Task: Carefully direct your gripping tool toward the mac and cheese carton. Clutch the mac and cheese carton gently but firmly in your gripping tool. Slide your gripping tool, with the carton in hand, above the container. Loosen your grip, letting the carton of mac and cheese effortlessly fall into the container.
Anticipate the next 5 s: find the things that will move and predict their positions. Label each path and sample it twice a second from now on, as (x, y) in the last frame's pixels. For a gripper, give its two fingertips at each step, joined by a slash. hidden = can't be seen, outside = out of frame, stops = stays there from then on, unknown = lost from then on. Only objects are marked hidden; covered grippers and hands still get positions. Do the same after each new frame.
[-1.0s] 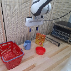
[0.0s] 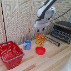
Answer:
orange and yellow mac and cheese carton: (40, 39) (40, 39) (40, 39) (41, 39) (41, 37) (41, 30) (37, 24) (30, 20) (22, 23) (13, 29) (7, 39)
gripper: (44, 30)/(39, 31) (45, 34)/(40, 35) (44, 36)/(40, 38) (44, 37)/(41, 38) (44, 35)/(42, 35) (44, 27)/(42, 28) (38, 21)/(37, 22) (32, 17)/(30, 17) (23, 19)/(21, 19) (14, 25)/(12, 25) (6, 34)/(3, 35)

